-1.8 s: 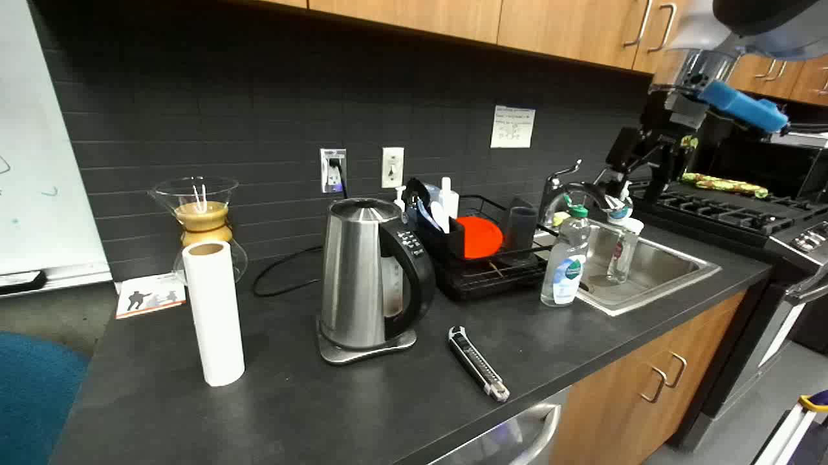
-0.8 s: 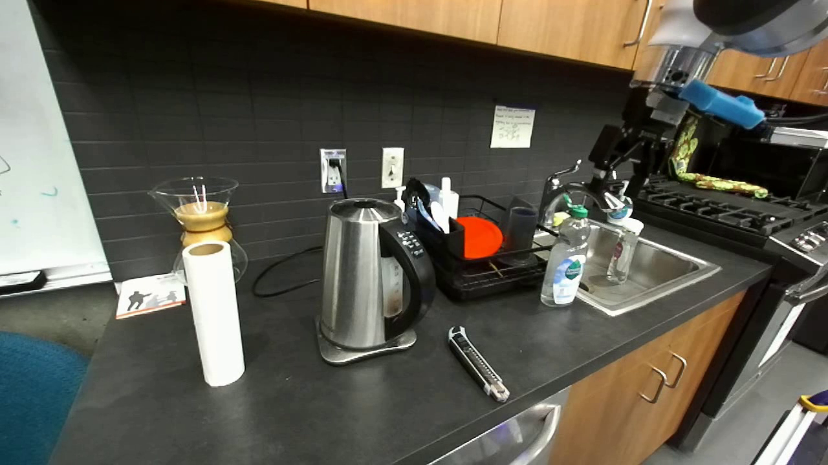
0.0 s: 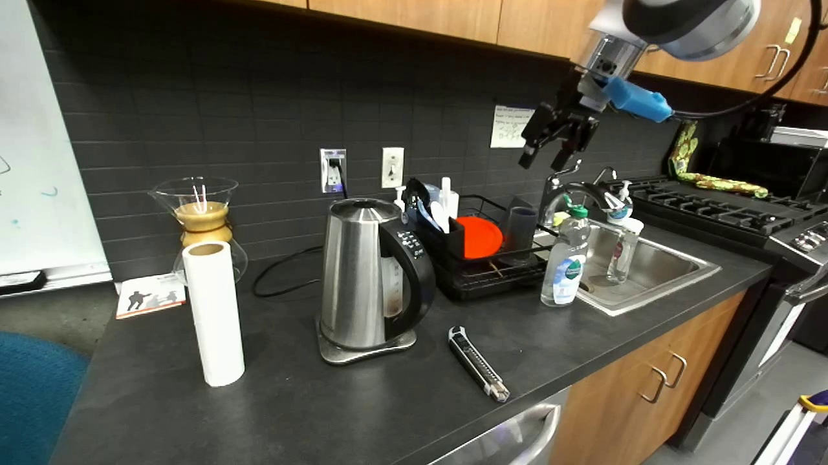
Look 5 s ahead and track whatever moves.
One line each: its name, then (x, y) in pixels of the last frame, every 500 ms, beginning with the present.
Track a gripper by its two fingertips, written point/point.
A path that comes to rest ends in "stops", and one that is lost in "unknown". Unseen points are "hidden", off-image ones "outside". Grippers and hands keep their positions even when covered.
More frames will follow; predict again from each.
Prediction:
gripper: (553, 172)/(524, 169) (512, 168)/(481, 165) (497, 184)/(465, 181) (488, 187)/(457, 183) (475, 191)/(444, 188) (468, 191)/(437, 189) (463, 192)/(435, 189) (459, 192)/(438, 190) (450, 192)/(441, 191) (446, 190)/(440, 189) (449, 182)/(442, 182)

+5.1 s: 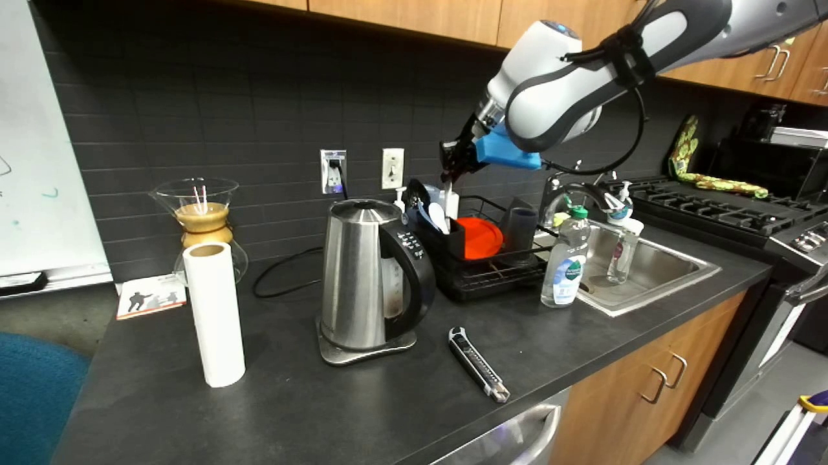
gripper: (450, 180)/(443, 180) (461, 159)/(454, 158) (475, 161)/(462, 159) (484, 175)/(458, 172) (490, 176)/(464, 174) (488, 178)/(465, 176) (480, 181)/(458, 180) (472, 183)/(450, 182) (467, 184)/(446, 183) (463, 188)/(444, 186) (462, 189)/(443, 187)

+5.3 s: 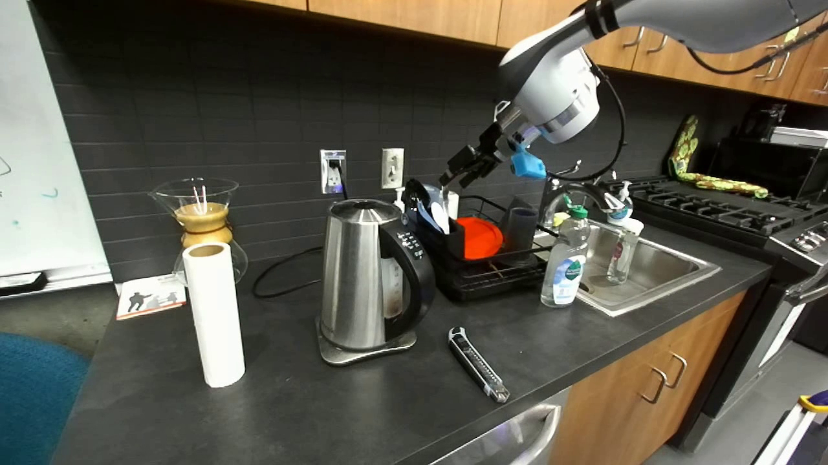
gripper: (460, 186)/(442, 184) (453, 187)/(435, 185) (445, 187)/(427, 185) (439, 189)/(423, 187) (434, 192)/(428, 191) (433, 191)/(431, 191) (440, 188)/(439, 188) (445, 191)/(443, 191) (448, 196)/(448, 196) (458, 194)/(449, 194) (467, 183)/(451, 183)

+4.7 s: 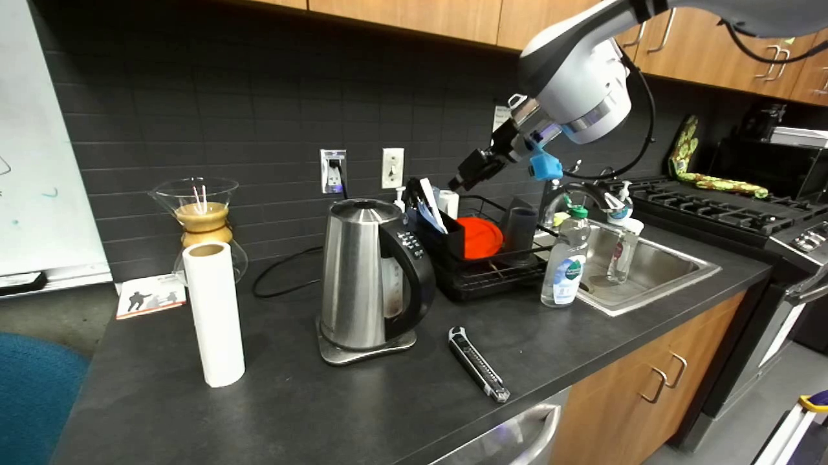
gripper: (463, 189)/(451, 189) (465, 181)/(448, 181) (455, 185)/(438, 185) (446, 188)/(429, 189) (439, 188)/(423, 188) (433, 188)/(417, 188) (429, 190)/(414, 189) (422, 193)/(413, 192) (419, 195)/(417, 195) (421, 195)/(421, 195) (424, 186)/(423, 186)

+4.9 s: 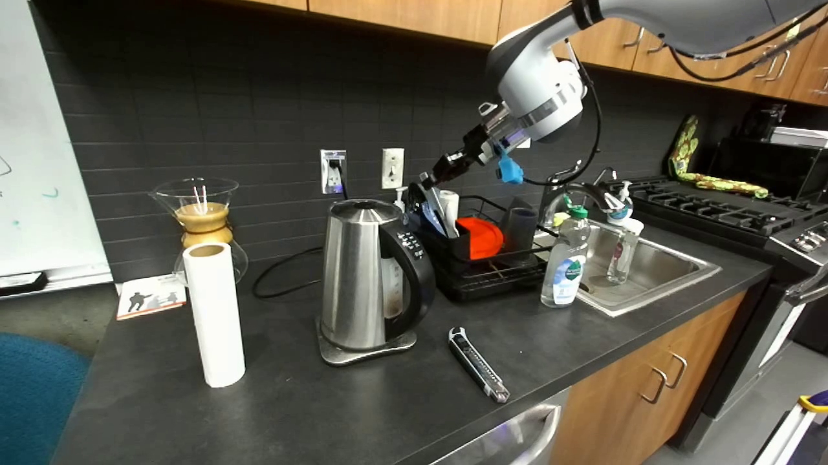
metal table knife: (442, 213) (445, 206) (450, 203) (457, 203) (461, 207) (466, 216) (472, 217) (476, 210) (475, 198) (474, 192) (475, 190)
white plastic spoon: (454, 232) (460, 235) (464, 236) (468, 239) (468, 241) (466, 245) (467, 247) (468, 247) (467, 244) (470, 269) (481, 346)
gripper: (424, 188)/(423, 188) (425, 176)/(424, 176) (433, 172)/(433, 172) (444, 168)/(444, 168) (453, 175)/(453, 175) (468, 186)/(468, 186) (478, 188)/(477, 189) (484, 180)/(484, 180) (487, 164)/(486, 165) (486, 153)/(484, 153) (486, 152)/(485, 152)

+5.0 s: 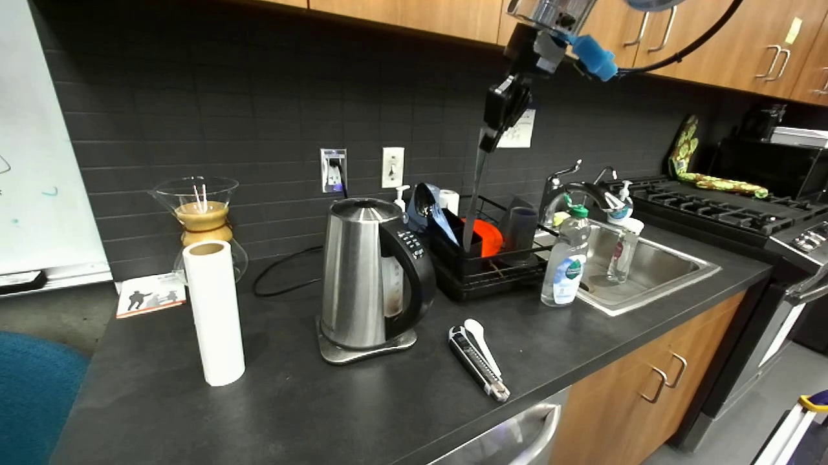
metal table knife: (475, 190) (476, 184) (479, 199) (476, 235) (473, 272) (469, 301) (462, 311) (451, 314) (442, 319) (449, 351) (445, 358)
gripper: (486, 152)/(485, 152) (489, 144)/(487, 144) (489, 156)/(487, 156) (490, 193)/(489, 194) (485, 230)/(483, 230) (476, 251)/(474, 251) (470, 263)/(468, 263) (456, 265)/(454, 265) (442, 265)/(440, 265) (434, 269)/(432, 269) (435, 272)/(433, 272)

